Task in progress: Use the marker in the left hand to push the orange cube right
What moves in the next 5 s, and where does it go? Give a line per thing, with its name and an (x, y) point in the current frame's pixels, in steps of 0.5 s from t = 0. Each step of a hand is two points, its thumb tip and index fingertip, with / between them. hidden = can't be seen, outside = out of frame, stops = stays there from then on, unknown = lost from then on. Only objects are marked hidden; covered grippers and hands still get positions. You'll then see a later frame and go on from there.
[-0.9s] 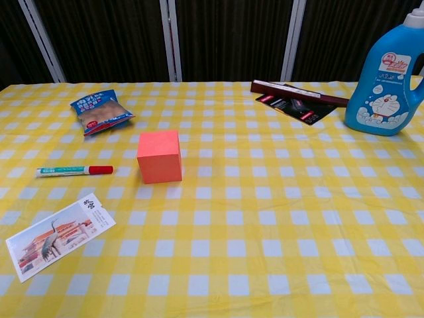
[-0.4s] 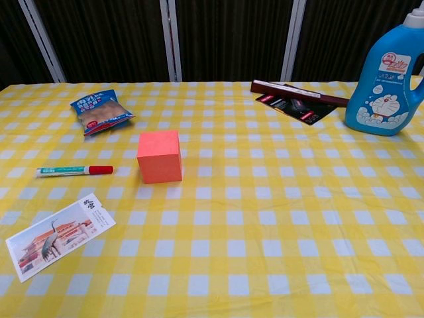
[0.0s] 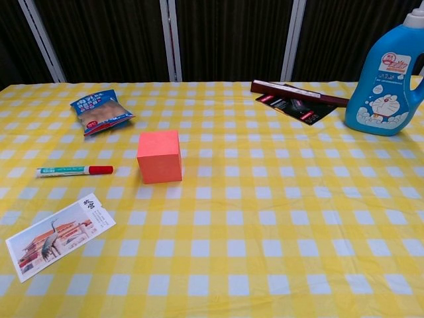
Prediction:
green marker with red cap: (75, 171) (75, 171) (75, 171) (75, 171) (74, 169) (75, 163) (110, 165) (146, 165) (149, 164) (167, 165) (203, 163)
orange cube: (160, 157) (160, 157) (160, 157) (160, 157) (160, 157) (160, 157) (175, 157) (202, 157) (209, 156) (224, 157) (260, 158)
five-fingered robot hand: outside outside (43, 170)/(49, 156) (56, 178)/(61, 165) (59, 177)/(62, 166) (61, 171)/(62, 160) (96, 172)/(97, 162) (131, 172)/(133, 161) (134, 171)/(135, 160) (152, 172)/(153, 161) (187, 170)/(188, 160)

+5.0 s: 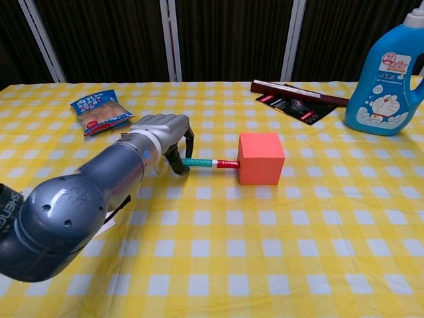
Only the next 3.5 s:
green marker with red cap: (203, 163) (201, 162) (205, 160) (235, 165) (231, 163) (198, 158) (128, 152) (89, 154)
orange cube: (260, 158) (266, 160) (266, 160) (296, 164) (305, 165) (310, 166) stops
five-fingered robot hand: (187, 170)/(188, 160) (184, 169)/(185, 159) (189, 168)/(189, 157) (217, 172)/(218, 161) (213, 171)/(214, 160) (182, 165)/(183, 154) (112, 158)/(113, 148) (72, 160)/(74, 150)

